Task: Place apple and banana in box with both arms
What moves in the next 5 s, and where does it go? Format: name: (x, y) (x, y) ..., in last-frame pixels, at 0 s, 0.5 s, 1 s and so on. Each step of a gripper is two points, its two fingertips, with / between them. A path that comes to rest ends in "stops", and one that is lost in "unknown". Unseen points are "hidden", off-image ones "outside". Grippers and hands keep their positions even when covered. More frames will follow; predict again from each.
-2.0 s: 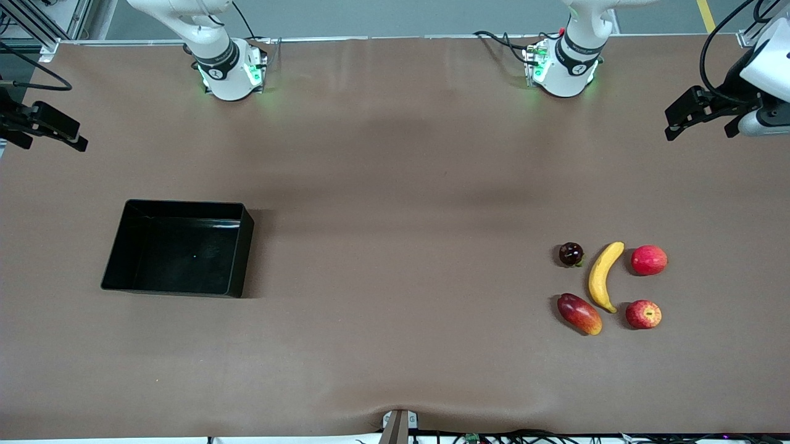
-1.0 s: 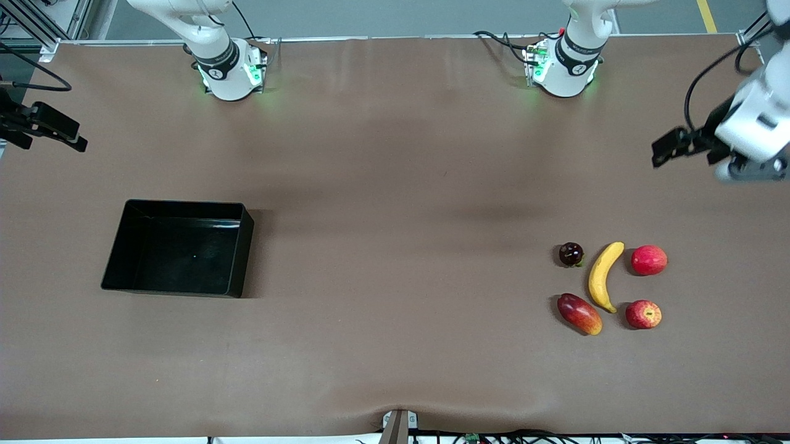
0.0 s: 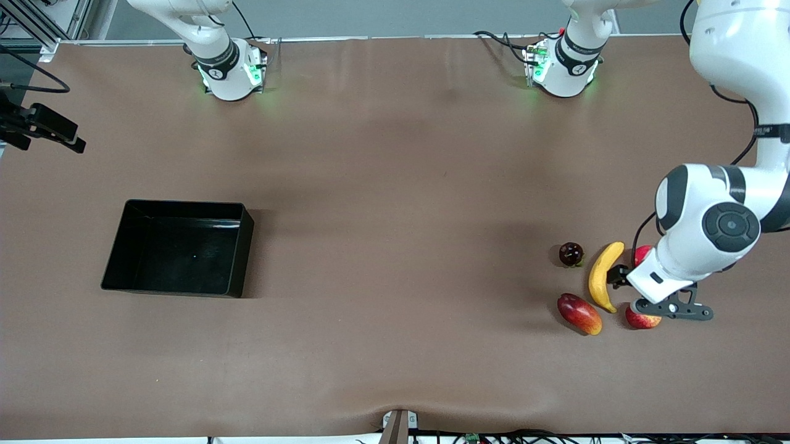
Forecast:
red-yellow apple: (643, 314) (643, 314) (643, 314) (643, 314) (643, 314) (642, 314) (645, 317) (657, 320) (674, 313) (672, 292) (654, 274)
robot's left gripper: (617, 287)/(659, 291) (634, 307)/(673, 312) (622, 311)/(658, 316) (622, 316)/(659, 321) (632, 314)/(670, 320) (629, 312)/(666, 318) (632, 316)/(658, 319) (643, 320)/(671, 324) (662, 313)/(692, 316) (654, 291)/(686, 292) (635, 274)/(666, 273)
robot's right gripper: (30, 145)/(81, 148) (30, 145)/(81, 148) (29, 145)/(81, 148) (29, 145)/(80, 148) (28, 145)/(79, 148) (28, 145)/(79, 148) (28, 145)/(79, 148) (25, 144)/(76, 148) (27, 146)/(77, 150) (48, 180)/(91, 187) (50, 200)/(92, 209)

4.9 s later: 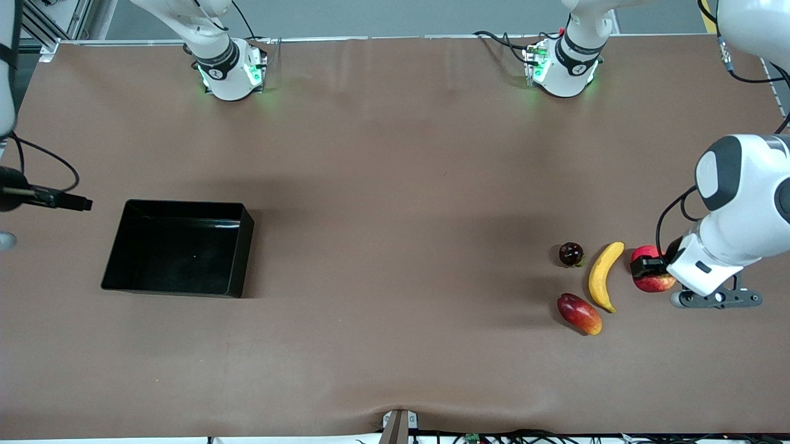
red-yellow apple: (654, 276) (650, 261) (638, 253) (622, 248) (620, 247) (612, 245) (609, 244) (604, 244) (583, 239) (532, 228) hidden
black box: (178, 248) (178, 248) (178, 248) (181, 247) (205, 239) (282, 235) (365, 242) (416, 244) (428, 241) stops
robot's left gripper: (636, 276)/(668, 275) (635, 262)/(667, 261) (613, 252)/(644, 249) (603, 249)/(634, 245) (602, 247)/(634, 243) (593, 246)/(624, 242) (591, 245)/(622, 240) (589, 245)/(620, 240) (571, 241)/(601, 235) (505, 224)/(534, 217) (460, 223)/(485, 215)
robot's right gripper: (47, 197)/(89, 206) (77, 226)/(115, 232) (107, 234)/(129, 237) (121, 234)/(123, 234) (136, 224)/(138, 224) (215, 229)/(217, 228) (297, 230)/(299, 230) (355, 229)/(357, 229) (350, 240)/(366, 238) (262, 239)/(303, 238) (119, 215)/(162, 225)

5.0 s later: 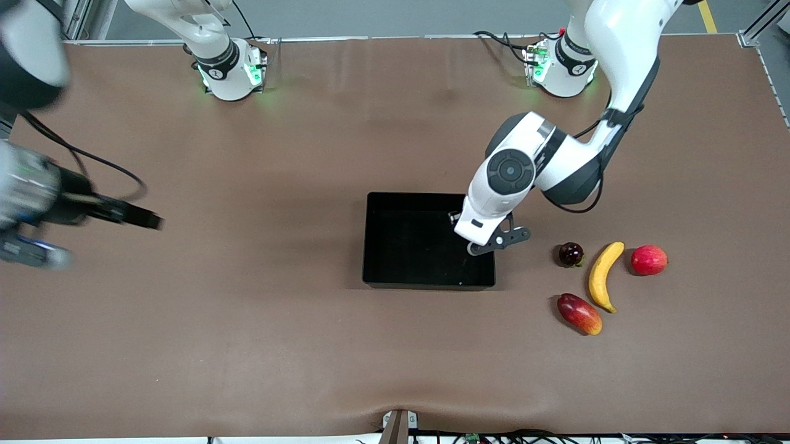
robot's left gripper: (460, 224)/(485, 216) (445, 231)/(468, 223) (445, 233)/(468, 226) (448, 233)/(471, 225) (443, 237)/(475, 226) (479, 244)/(517, 233) (577, 253)/(620, 258) (600, 272)/(637, 282) (590, 278)/(621, 288) (589, 278)/(604, 283) (592, 277)/(606, 281)
robot's right gripper: (115, 213)/(158, 223) (43, 171)/(92, 181) (44, 162)/(91, 170) (51, 151)/(99, 157) stops

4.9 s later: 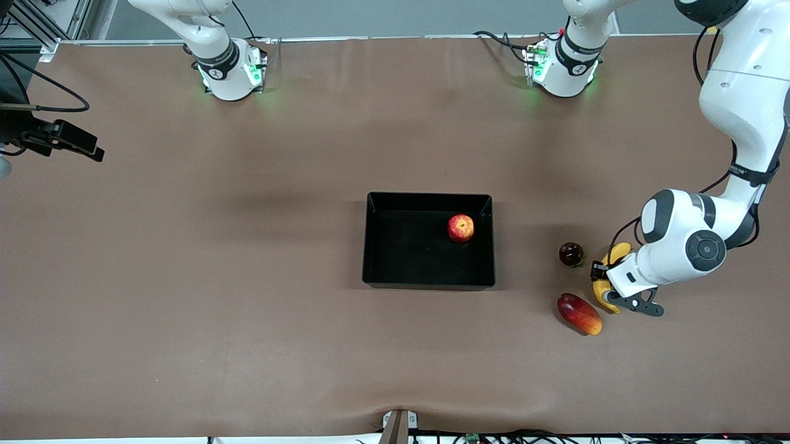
yellow banana: (607, 276) (589, 254) (512, 228) (448, 226) (416, 229) (411, 235) (405, 242) stops
robot's left gripper: (594, 278)/(607, 282) (572, 260)/(586, 262) (493, 238)/(508, 238) (420, 228)/(435, 227) (388, 237)/(402, 236) (385, 245)/(399, 245) (388, 249)/(401, 249) (385, 252)/(408, 251) (402, 259)/(438, 254) (499, 260)/(542, 248) (593, 225)/(645, 214)

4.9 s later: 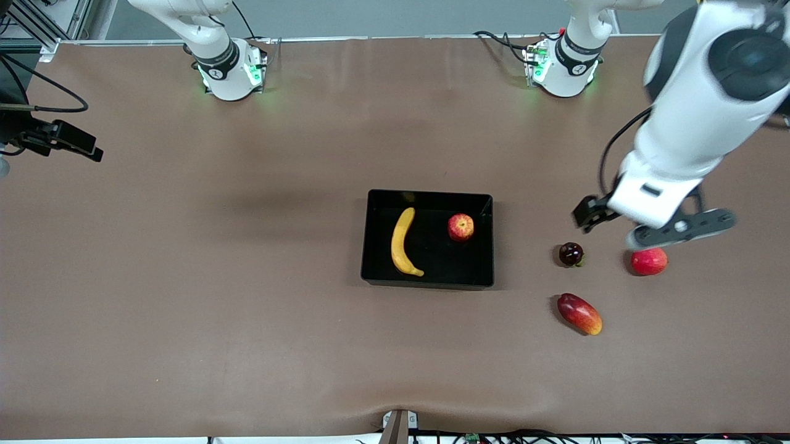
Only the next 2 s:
robot's left gripper: (584, 230)/(634, 219) (636, 189)/(691, 182) (656, 148)/(711, 142) (649, 128)/(703, 128) (652, 131)/(706, 131)

